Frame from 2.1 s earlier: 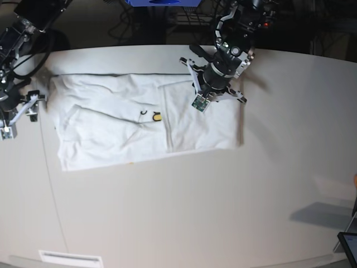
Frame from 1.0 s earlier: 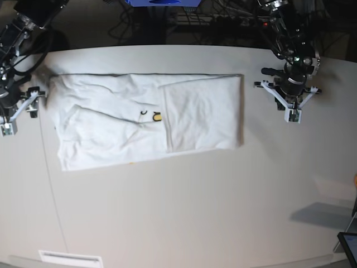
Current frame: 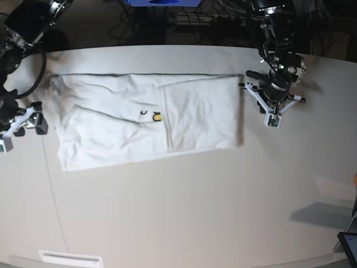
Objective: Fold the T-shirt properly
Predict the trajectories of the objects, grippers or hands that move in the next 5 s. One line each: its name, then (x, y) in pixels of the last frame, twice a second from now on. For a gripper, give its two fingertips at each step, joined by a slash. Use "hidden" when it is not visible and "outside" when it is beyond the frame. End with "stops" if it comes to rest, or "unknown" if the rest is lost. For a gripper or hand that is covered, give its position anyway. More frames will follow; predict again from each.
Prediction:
white T-shirt: (143, 117) (143, 117) (143, 117) (143, 117) (143, 117) (145, 116) (140, 117) (122, 116) (104, 118) (108, 119) (116, 120)
robot's left gripper: (260, 106)/(260, 106) (260, 106)/(260, 106) (254, 107)/(254, 107) (254, 107)/(254, 107) (254, 109)/(254, 109) (253, 111)/(253, 110) (231, 115)/(231, 114) (215, 118)/(215, 117) (179, 121)/(179, 121) (170, 124)/(170, 124) (170, 123)/(170, 123)
robot's right gripper: (45, 133)/(25, 133) (54, 134)/(42, 131) (56, 127)/(44, 124) (56, 124)/(44, 120) (74, 122)/(61, 120) (81, 123)/(69, 121) (73, 116)/(72, 115) (51, 116)/(50, 116) (35, 123)/(33, 123) (57, 134)/(54, 134) (90, 130)/(88, 131)

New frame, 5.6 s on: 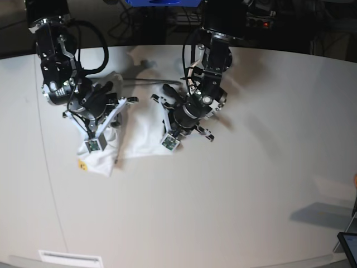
white T-shirt: (127, 121) (127, 117) (130, 116) (131, 116) (131, 114) (131, 114) (131, 114) (131, 114) (133, 113) (137, 113) (142, 113)
robot's left gripper: (166, 122)/(166, 122) (159, 122)/(159, 122) (176, 116)/(176, 116) (199, 132)/(199, 132) (257, 132)/(257, 132) (298, 114)/(298, 114) (309, 99)/(309, 99) stops
robot's right gripper: (118, 122)/(116, 122) (144, 114)/(141, 114) (154, 120)/(151, 120) (153, 116)/(150, 116) (165, 115)/(140, 117) (131, 157)/(109, 155) (105, 149)/(105, 149) (114, 146)/(114, 146) (145, 134)/(144, 134) (172, 123)/(171, 123) (164, 97)/(164, 97)

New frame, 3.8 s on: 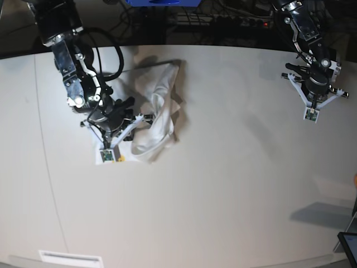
white T-shirt: (131, 113) (136, 113) (140, 113) (142, 113) (142, 112) (142, 111) (142, 111) (142, 111) (142, 111) (139, 114) (143, 128)
robot's left gripper: (308, 97)/(308, 97) (309, 98)/(308, 98) (308, 98)/(308, 98) (308, 98)/(308, 98) (292, 103)/(292, 103) (290, 104)/(290, 104) (236, 110)/(236, 110) (185, 106)/(184, 106) (153, 89)/(153, 89) (165, 85)/(165, 85) (184, 115)/(184, 115)
robot's right gripper: (132, 138)/(131, 138) (163, 126)/(163, 126) (163, 119)/(163, 120) (159, 86)/(159, 86) (145, 105)/(145, 105) (100, 113)/(100, 113) (90, 126)/(89, 126) (78, 133)/(78, 133) (77, 131)/(77, 131) (77, 131)/(77, 131) (70, 127)/(70, 127)

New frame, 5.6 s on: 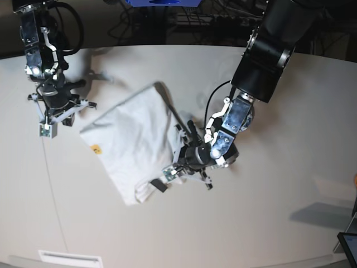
white T-shirt: (137, 142) (113, 145) (110, 146) (111, 146) (111, 146) (110, 145) (109, 142) (109, 141) (109, 141) (110, 139) (111, 138)
robot's left gripper: (178, 156)/(178, 156) (146, 169)/(145, 169) (136, 174)/(136, 174) (146, 207)/(146, 207) (221, 137)/(221, 137) (223, 122)/(223, 122) (223, 122)/(223, 122) (175, 138)/(174, 138) (137, 118)/(137, 118) (142, 102)/(142, 102) (149, 125)/(149, 125)
robot's right gripper: (70, 125)/(70, 125) (70, 128)/(70, 128) (69, 132)/(69, 132) (67, 140)/(66, 139) (68, 139)/(67, 139) (77, 118)/(77, 118) (83, 108)/(83, 108) (77, 136)/(76, 136) (79, 131)/(79, 131) stops

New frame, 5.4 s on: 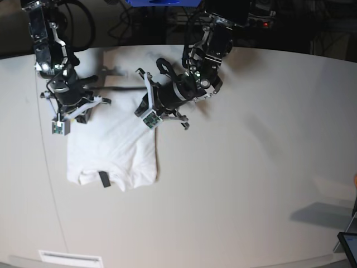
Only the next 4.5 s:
robot's left gripper: (138, 109)/(138, 109) (148, 101)/(148, 101) (151, 99)/(151, 98) (155, 106)/(155, 105) (164, 125)/(164, 125) (189, 79)/(189, 79) (196, 23)/(196, 23) outside (198, 10)/(198, 10) (198, 13)/(198, 13)
robot's right gripper: (85, 122)/(85, 122) (85, 103)/(85, 103) (86, 102)/(86, 102) (71, 124)/(71, 124) (82, 136)/(82, 136) (64, 84)/(63, 84) (62, 16)/(62, 16) outside (109, 21)/(109, 21) (109, 19)/(109, 19)

